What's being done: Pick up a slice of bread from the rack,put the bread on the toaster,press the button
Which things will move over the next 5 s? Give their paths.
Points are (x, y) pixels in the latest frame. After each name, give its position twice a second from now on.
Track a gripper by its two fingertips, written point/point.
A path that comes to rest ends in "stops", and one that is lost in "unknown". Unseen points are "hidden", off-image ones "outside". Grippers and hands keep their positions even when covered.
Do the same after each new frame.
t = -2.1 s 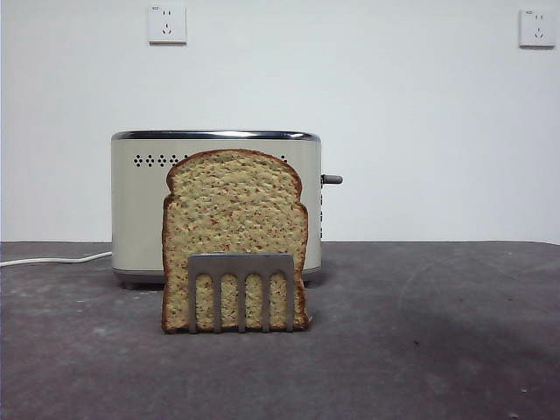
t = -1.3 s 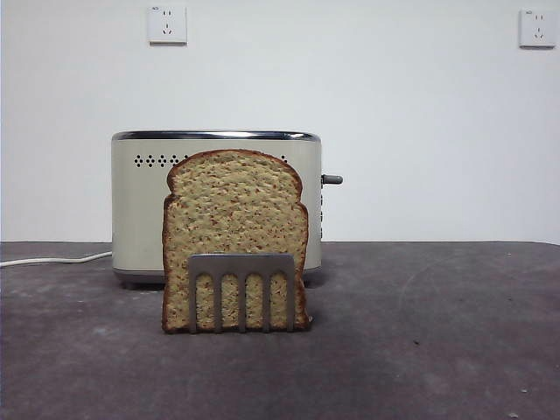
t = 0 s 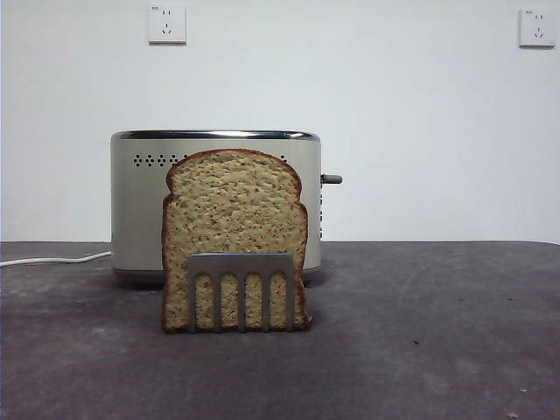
slice of bread: (235, 241) (235, 241) (235, 241) (235, 227) (240, 127) (225, 42) (212, 64) (215, 102) (216, 139) (214, 154) (214, 154)
left gripper: outside (223, 102)/(230, 88) (234, 180)/(238, 163) (236, 162)/(237, 156) (236, 111)/(238, 106) outside (207, 34)/(208, 31) (211, 58)/(213, 55) (217, 79)/(220, 77) outside outside
right gripper: outside outside outside outside outside outside (557, 10)/(554, 6) (557, 10)/(554, 6) (530, 24)/(526, 19) (455, 58)/(452, 53) (362, 101)/(360, 96)

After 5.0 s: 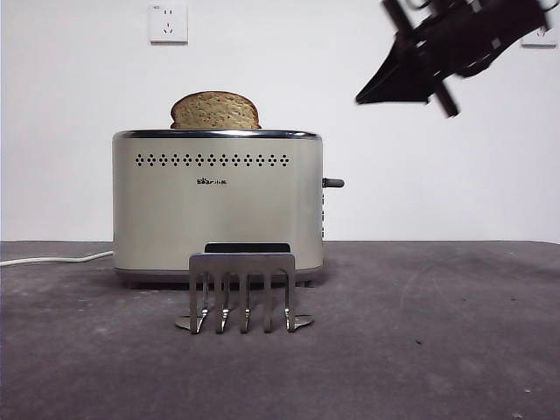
slice of bread: (214, 154) (214, 154) (215, 170) (215, 185) (214, 188) (214, 188) (214, 170) (213, 150) stops
gray toaster lever: (333, 183) (333, 183) (333, 200) (333, 217) (333, 220) (333, 220) (332, 201) (332, 179) stops
right gripper: (358, 102)/(356, 98) (331, 158)/(329, 155) (330, 193)/(328, 190) (331, 211)/(330, 208) (332, 214)/(330, 211) (331, 214)/(329, 211) outside outside outside outside outside

